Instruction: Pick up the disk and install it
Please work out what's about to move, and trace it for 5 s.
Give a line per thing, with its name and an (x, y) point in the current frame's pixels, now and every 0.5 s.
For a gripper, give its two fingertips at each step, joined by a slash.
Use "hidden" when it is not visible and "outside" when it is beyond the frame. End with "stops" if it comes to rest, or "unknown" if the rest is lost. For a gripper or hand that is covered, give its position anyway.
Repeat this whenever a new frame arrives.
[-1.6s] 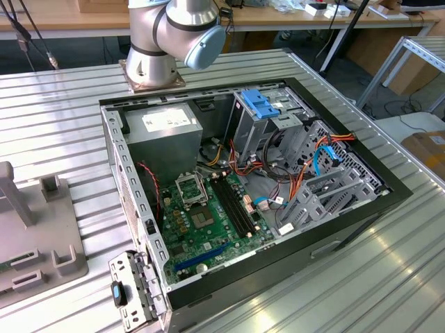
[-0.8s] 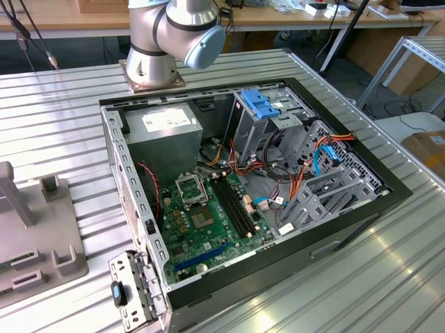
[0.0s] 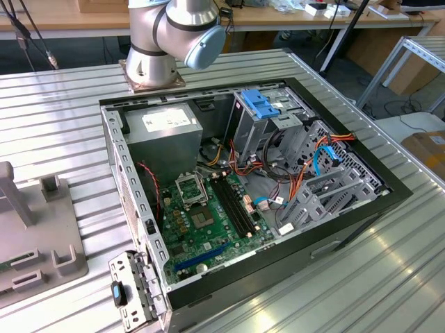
hard disk in blue caddy: hidden hidden hidden hidden hidden hidden hidden (1, 99) (4, 87) (8, 75) (11, 65)

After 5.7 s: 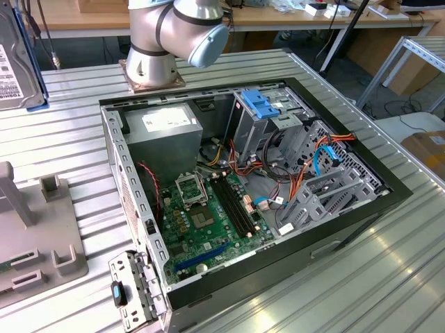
hard disk in blue caddy: (12, 64) (17, 58) (24, 54) (36, 51) (51, 50) (65, 48) (80, 47) (97, 45) (113, 44) (132, 42) (147, 41)
gripper: outside outside outside outside (23, 14)/(25, 26) (41, 13)/(44, 25) (55, 12)/(58, 24) (75, 12)/(80, 23) (93, 11)/(98, 22) (118, 11)/(124, 21) (126, 10)/(132, 21)

